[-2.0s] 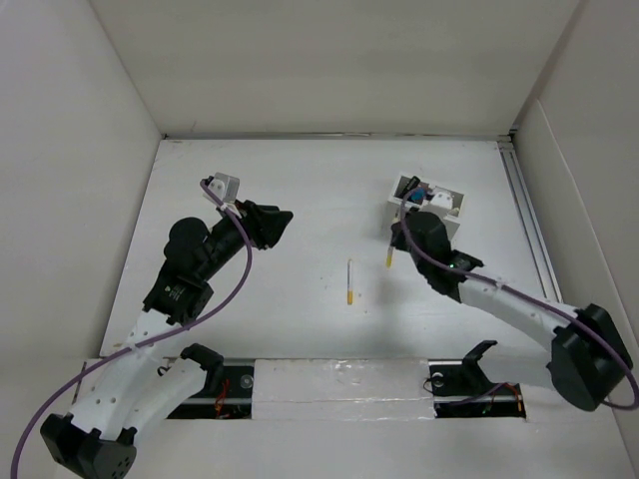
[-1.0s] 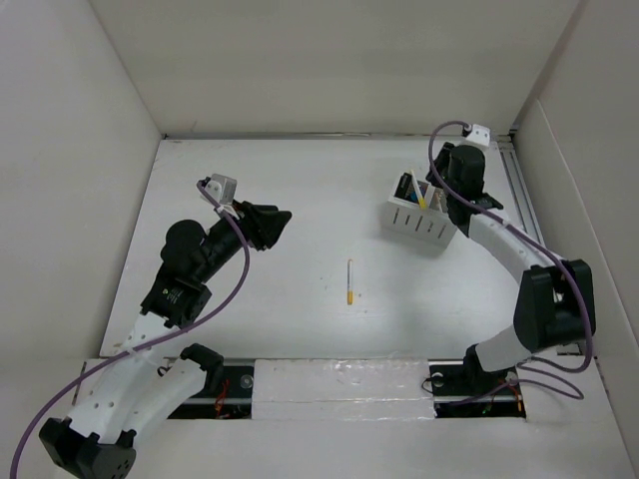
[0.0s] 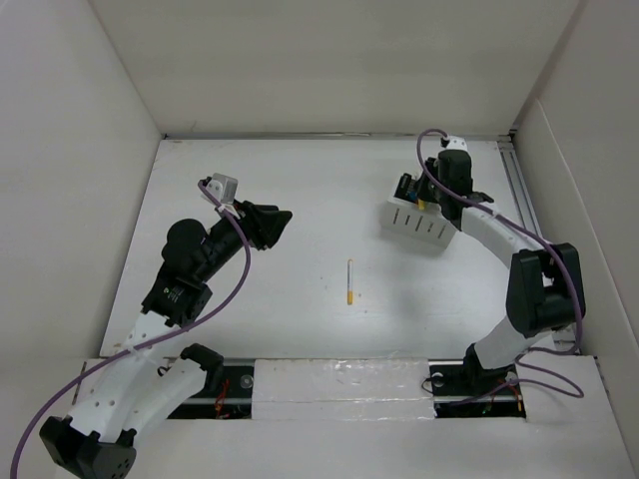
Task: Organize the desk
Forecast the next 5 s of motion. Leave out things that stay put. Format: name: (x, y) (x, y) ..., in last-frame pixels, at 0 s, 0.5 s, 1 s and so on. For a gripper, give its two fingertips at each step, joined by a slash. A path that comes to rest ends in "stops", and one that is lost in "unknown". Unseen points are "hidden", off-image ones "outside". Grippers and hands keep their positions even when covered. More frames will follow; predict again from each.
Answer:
white marker with yellow cap: (419, 190) (444, 187) hidden hidden hidden hidden hidden hidden hidden hidden hidden
robot's right gripper: (416, 185)/(418, 186) (444, 178)/(446, 179) (461, 187)/(463, 188) (458, 188)/(460, 189) (457, 189)/(459, 191) (458, 186)/(460, 187) (444, 190)/(446, 191) (456, 187)/(458, 189) (463, 189)/(465, 191) (458, 189)/(462, 192) (463, 184)/(472, 191)

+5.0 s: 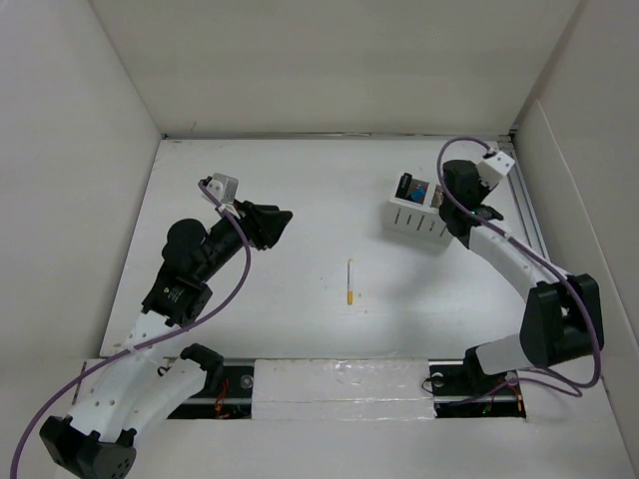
robot's right gripper: (463, 184)/(472, 191) (473, 185)/(484, 194) (469, 190)/(471, 192) (467, 180)/(478, 187) (461, 183)/(468, 187) (465, 184)/(467, 185) (463, 169)/(465, 171) (462, 177)/(464, 178) (472, 177)/(474, 179) (467, 182)/(469, 184) (462, 182)/(465, 184)

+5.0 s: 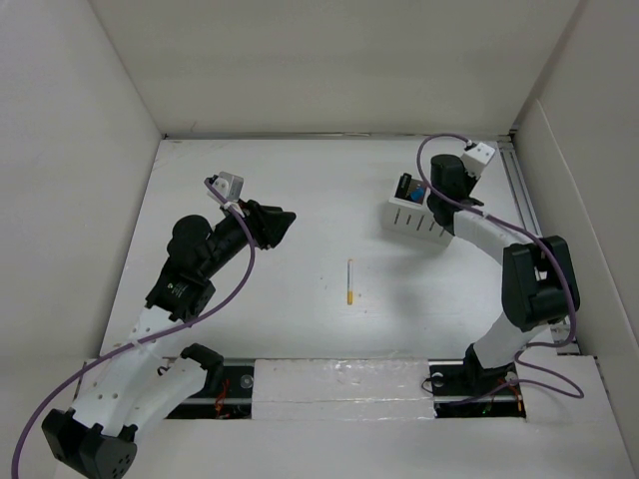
robot's right gripper: (463, 181)/(466, 183) (477, 170)/(480, 172) (475, 175)/(478, 176) (484, 169)/(486, 171) (473, 177)/(475, 179) (467, 177)/(469, 179) (464, 167)/(468, 170) (413, 185)/(413, 185) (362, 246)/(370, 246) (349, 258)/(357, 257) (347, 265)/(354, 263)

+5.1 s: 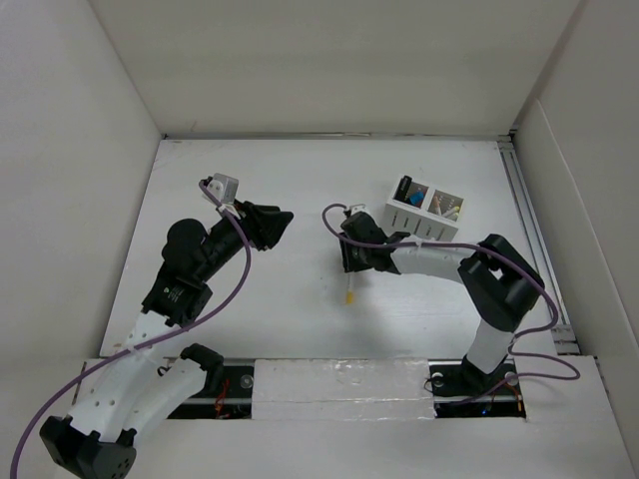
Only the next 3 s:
white marker with orange cap: (349, 281) (353, 283) (408, 213) (458, 193) hidden hidden hidden
robot's right gripper: (344, 265)/(354, 263) (347, 267)/(347, 267) (400, 194)/(400, 194) (481, 169)/(481, 169) (461, 180)/(461, 180) (438, 170)/(460, 182) (382, 183)/(382, 183)

